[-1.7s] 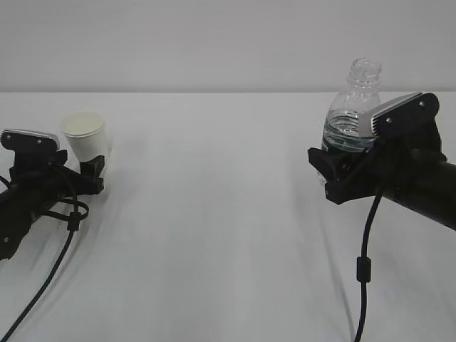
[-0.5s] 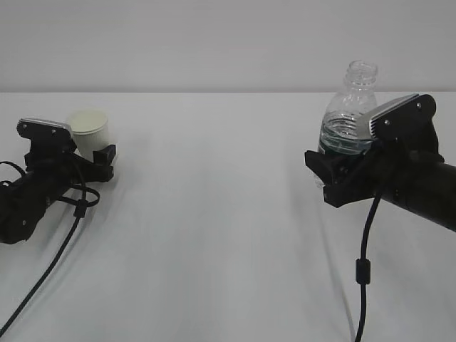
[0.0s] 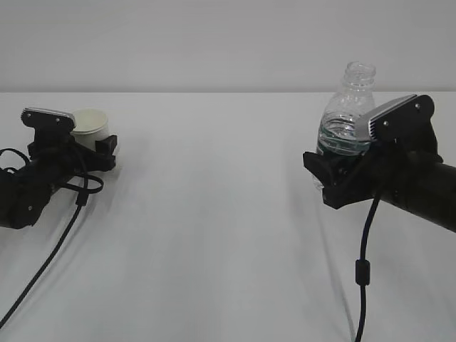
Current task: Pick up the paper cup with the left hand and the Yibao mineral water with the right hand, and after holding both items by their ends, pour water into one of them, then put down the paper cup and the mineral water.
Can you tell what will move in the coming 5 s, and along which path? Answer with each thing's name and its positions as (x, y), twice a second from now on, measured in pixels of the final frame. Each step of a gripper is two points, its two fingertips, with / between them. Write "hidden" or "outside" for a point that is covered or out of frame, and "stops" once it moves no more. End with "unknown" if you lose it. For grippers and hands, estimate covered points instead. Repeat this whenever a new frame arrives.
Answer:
white paper cup: (92, 135) (92, 135) (92, 135) (93, 134) (102, 119) (122, 105) (142, 100) (169, 120) (196, 139) (220, 157) (236, 168)
clear plastic water bottle: (343, 133) (342, 133) (342, 133) (342, 133) (342, 133) (342, 131) (341, 131) (338, 134) (336, 137) (333, 139) (333, 140)
robot's left gripper: (79, 135)/(110, 139) (80, 139)/(110, 143) (82, 144)/(109, 147) (85, 144)/(108, 147) (97, 129)/(119, 134) (125, 116)/(144, 123) (150, 113)/(164, 124) (166, 127)/(175, 140) (201, 143)/(207, 159) (233, 169)/(238, 191) (254, 185)/(259, 210)
robot's right gripper: (310, 158)/(337, 143) (310, 158)/(337, 143) (310, 158)/(337, 143) (310, 158)/(337, 144) (310, 158)/(337, 144) (309, 157)/(337, 142) (308, 157)/(335, 142) (307, 158)/(333, 142) (302, 161)/(328, 144) stops

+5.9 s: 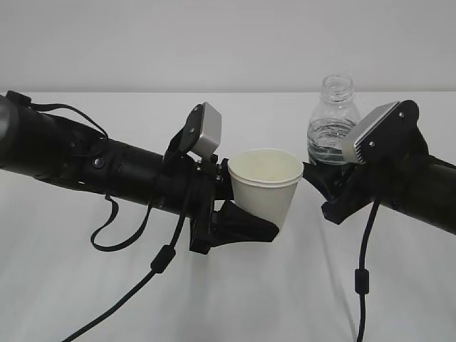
white paper cup: (264, 189) (264, 183) (264, 179) (265, 178) (267, 178) (267, 166) (278, 163) (286, 165) stops
clear plastic water bottle: (333, 141) (336, 144) (344, 121) (354, 114) (363, 109) (372, 105) (381, 96) (387, 90) (381, 84) (376, 83) (375, 89)
robot's left gripper: (268, 202)/(273, 228) (267, 196)/(272, 222) (266, 193)/(273, 217) (268, 192)/(274, 217) (274, 192)/(278, 217) (275, 177)/(278, 205) (287, 185)/(289, 218) (289, 177)/(294, 209) stops
robot's right gripper: (304, 166)/(328, 143) (310, 170)/(334, 146) (319, 147)/(343, 120) (331, 142)/(355, 113) (342, 142)/(365, 110) (351, 136)/(374, 102) (360, 124)/(385, 88) (369, 127)/(392, 88) (368, 117)/(388, 76) (367, 118)/(385, 76) (367, 120)/(382, 77)

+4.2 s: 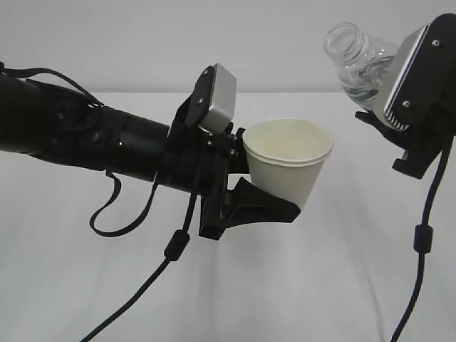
clear plastic water bottle: (377, 81) (376, 85) (375, 90) (374, 94) (374, 96) stops
robot's right gripper: (365, 114)/(384, 72) (367, 119)/(384, 76) (367, 121)/(381, 78) (367, 123)/(378, 79) (367, 123)/(377, 78) (368, 118)/(374, 72) (368, 120)/(372, 74) (370, 111)/(371, 65) stops

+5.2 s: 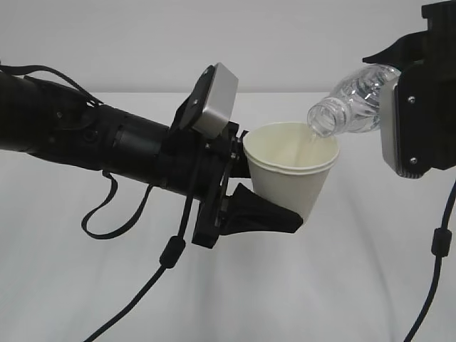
clear plastic water bottle: (370, 96) (370, 84) stops
robot's right gripper: (372, 108)/(370, 63) (372, 97)/(371, 51) (372, 97)/(371, 51) (372, 97)/(371, 51) (373, 98)/(370, 52) (375, 99)/(372, 53) stops

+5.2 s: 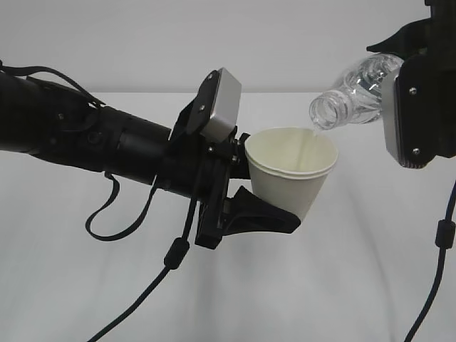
white paper cup: (289, 175) (289, 174) (293, 177) (298, 179) (301, 180) stops
robot's left gripper: (292, 185)/(295, 218) (291, 184)/(294, 218) (298, 192)/(302, 226) (298, 191)/(302, 225) (300, 191)/(303, 225) stops

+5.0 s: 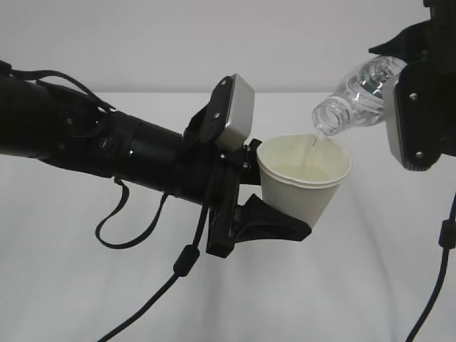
clear plastic water bottle: (375, 89) (376, 89) (376, 90) (376, 85) (377, 80) (377, 76) (377, 76) (377, 76) (377, 75) (375, 71) (372, 65)
robot's left gripper: (302, 192)/(305, 227) (302, 192)/(305, 227) (302, 192)/(305, 227) (302, 192)/(305, 227) (302, 192)/(305, 227) (302, 192)/(305, 227) (302, 192)/(305, 227) (301, 185)/(306, 219) stops
robot's right gripper: (381, 97)/(376, 54) (382, 97)/(376, 54) (382, 97)/(376, 54) (383, 84)/(378, 41) (383, 84)/(378, 41) (383, 84)/(378, 41) (383, 84)/(378, 41) (383, 84)/(378, 41) (383, 84)/(378, 41) (380, 84)/(378, 40) (374, 84)/(377, 39)

